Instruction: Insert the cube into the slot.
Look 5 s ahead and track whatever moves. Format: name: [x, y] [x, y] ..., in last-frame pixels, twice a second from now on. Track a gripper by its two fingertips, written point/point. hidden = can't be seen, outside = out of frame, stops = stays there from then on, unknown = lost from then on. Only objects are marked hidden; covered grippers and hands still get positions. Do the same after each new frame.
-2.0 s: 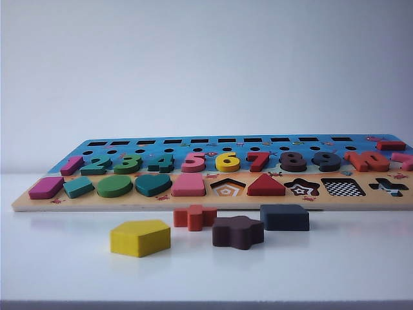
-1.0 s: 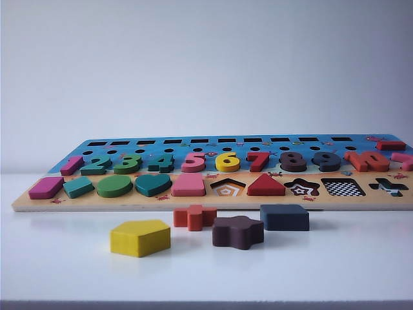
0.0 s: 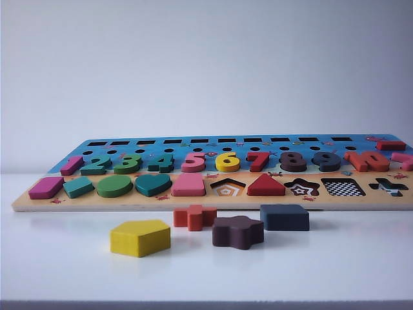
robot's right gripper: outside outside outside [305, 16]/[370, 48] [264, 101]/[328, 118] [249, 146]/[295, 153] [245, 174]/[333, 183] [240, 196]/[320, 206] [239, 197]/[314, 206] [243, 209]/[311, 216] [252, 222]/[319, 228]

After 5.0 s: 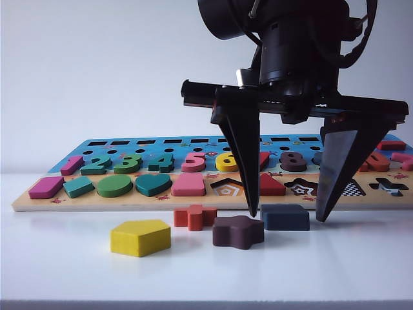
dark blue square block: [285, 217] [286, 217] [286, 216] [268, 151] [306, 49] [365, 87] [361, 119] [345, 150] [351, 164] [342, 165] [340, 166]
robot's right gripper: [252, 222]/[319, 228] [261, 222]/[307, 226] [264, 222]/[303, 225] [245, 156]/[280, 163] [291, 29]/[324, 42] [353, 83]/[389, 88] [342, 115]/[375, 120] [325, 153]/[357, 157] [335, 166]/[366, 168] [327, 169]/[356, 171] [325, 168]/[355, 171]

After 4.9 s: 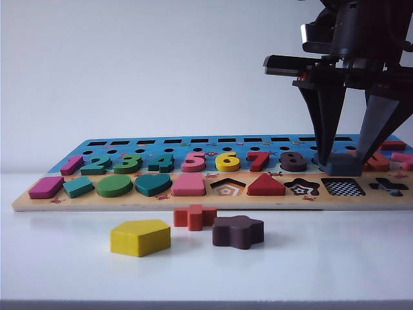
dark blue square block: [340, 165] [341, 169] [344, 176] [346, 176] [346, 177] [344, 177] [344, 178] [344, 182] [344, 185] [343, 185] [341, 184]
robot's right gripper: [325, 168]/[355, 171] [324, 170]/[354, 172] [329, 180]/[358, 182] [332, 180]/[361, 182] [331, 181]/[361, 183] [329, 181]/[359, 183] [329, 181]/[358, 183] [328, 189]/[358, 191] [328, 188]/[357, 191] [327, 188]/[357, 191] [317, 185]/[354, 189]

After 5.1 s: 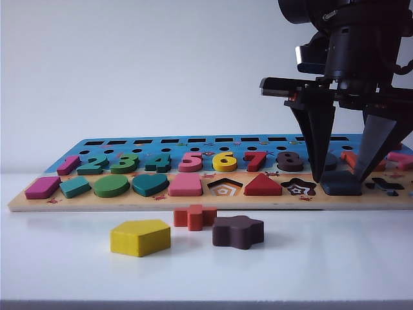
robot's right gripper: [316, 185]/[354, 189] [308, 162]/[350, 168] [325, 87]/[369, 99] outside outside outside [406, 30]/[406, 30] outside outside outside outside

